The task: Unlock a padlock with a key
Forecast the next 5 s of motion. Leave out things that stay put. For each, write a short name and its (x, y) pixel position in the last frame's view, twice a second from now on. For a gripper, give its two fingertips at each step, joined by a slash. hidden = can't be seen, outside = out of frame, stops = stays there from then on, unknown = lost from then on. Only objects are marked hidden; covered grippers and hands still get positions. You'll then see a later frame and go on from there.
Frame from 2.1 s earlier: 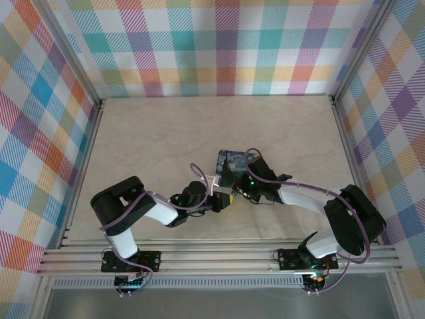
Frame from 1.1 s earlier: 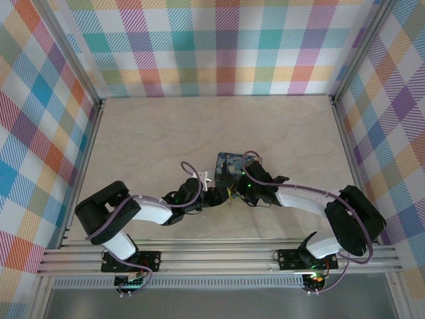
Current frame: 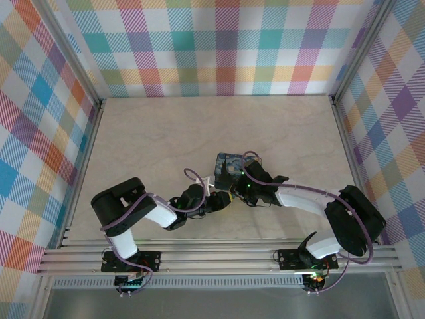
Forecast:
blue Starry Night tin box: (236, 173) (236, 173) (236, 173) (234, 173) (234, 173) (236, 171) (235, 171) (234, 171) (234, 171) (238, 170) (244, 168)
small blue padlock: (234, 195) (234, 195) (234, 196) (232, 195) (234, 195) (237, 193) (234, 193) (232, 193) (231, 193) (238, 192) (249, 189)
robot's left gripper: (229, 198)/(233, 198) (232, 200)/(234, 200) (233, 199)/(233, 199) (232, 200)/(232, 200) (233, 202)/(233, 202) (232, 197)/(232, 197) (230, 197)/(230, 197) (228, 198)/(228, 198) (228, 198)/(228, 198) (222, 194)/(229, 199) (214, 192)/(221, 197)
robot's right gripper: (233, 189)/(236, 191) (233, 189)/(236, 191) (234, 189)/(237, 191) (232, 190)/(235, 192) (232, 191)/(236, 193) (230, 191)/(241, 197) (229, 192)/(238, 197) (227, 191)/(233, 196) (229, 192)/(229, 192) (244, 190)/(244, 190) (251, 188)/(252, 188)

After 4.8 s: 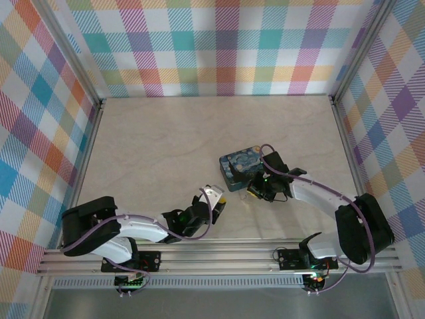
small blue padlock: (248, 190) (250, 188) (251, 186) (252, 185) (257, 179) (241, 180) (210, 204) (205, 213) stops
small silver keys on ring: (243, 196) (250, 193) (252, 191) (253, 190) (255, 183) (239, 187) (207, 213) (201, 222) stops
robot's left gripper: (216, 193)/(224, 198) (208, 193)/(216, 198) (197, 194)/(206, 200) (195, 191)/(205, 196) (195, 188)/(206, 194) (169, 175)/(194, 183) (152, 183)/(178, 186) (151, 190)/(176, 193) (148, 184)/(173, 187) (144, 135)/(170, 139) (140, 126)/(163, 130)
robot's right gripper: (251, 188)/(251, 189) (253, 186)/(253, 186) (253, 184)/(253, 184) (254, 179)/(254, 179) (259, 177)/(259, 177) (250, 175)/(250, 175) (207, 205)/(207, 205) (204, 214)/(207, 215) (214, 203)/(223, 203) (247, 143)/(271, 146) (282, 137)/(307, 138)

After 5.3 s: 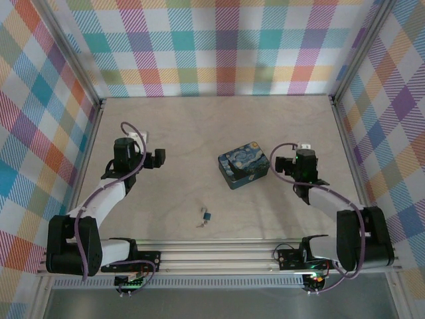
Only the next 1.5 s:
robot's left gripper: (138, 146)/(161, 150) (130, 160)/(153, 159) (138, 158)/(160, 159) (139, 157)/(160, 157)

